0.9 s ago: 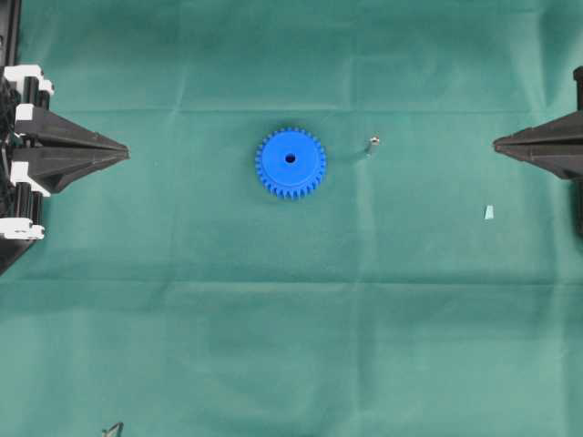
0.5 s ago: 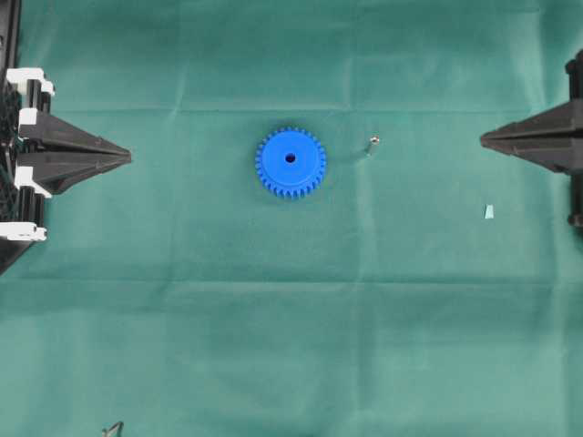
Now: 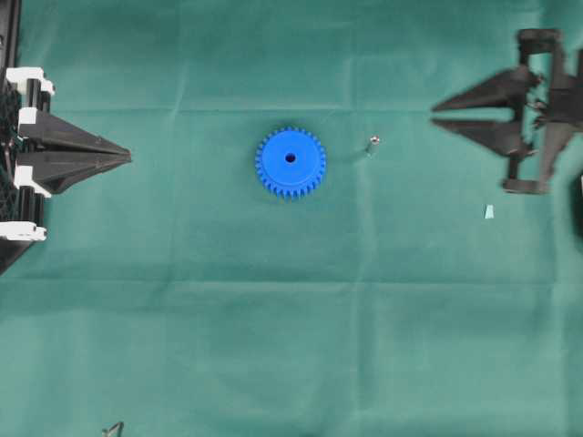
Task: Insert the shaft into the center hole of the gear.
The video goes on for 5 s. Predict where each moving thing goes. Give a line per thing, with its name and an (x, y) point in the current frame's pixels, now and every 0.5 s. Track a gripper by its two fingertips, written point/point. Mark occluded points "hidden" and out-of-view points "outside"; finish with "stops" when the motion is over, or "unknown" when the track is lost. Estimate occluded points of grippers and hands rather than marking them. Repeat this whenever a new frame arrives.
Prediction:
small metal shaft: (373, 146) (373, 146) (373, 145) (374, 142) (381, 133) (385, 128) (372, 132) (327, 142) (290, 151) stops
right gripper: (432, 109)/(431, 120) (379, 107)/(374, 156) (373, 121)/(370, 149) (370, 130)/(369, 142) (377, 121)/(377, 133) (382, 116)/(381, 128) (369, 120)/(368, 133) (322, 131)/(322, 144) (284, 139)/(285, 153) (282, 142)/(283, 156) (284, 144)/(285, 157)

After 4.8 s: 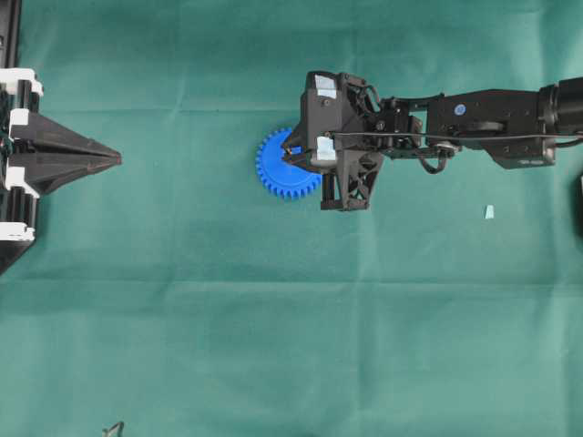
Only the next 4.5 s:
right gripper: (281, 146)/(282, 158) (287, 142)/(288, 156) (288, 139)/(288, 153) (284, 140)/(284, 154) (283, 144)/(283, 157) (285, 148)/(285, 160) (286, 150)/(286, 162) (287, 143)/(287, 164) (292, 125)/(291, 165) (298, 104)/(298, 160)

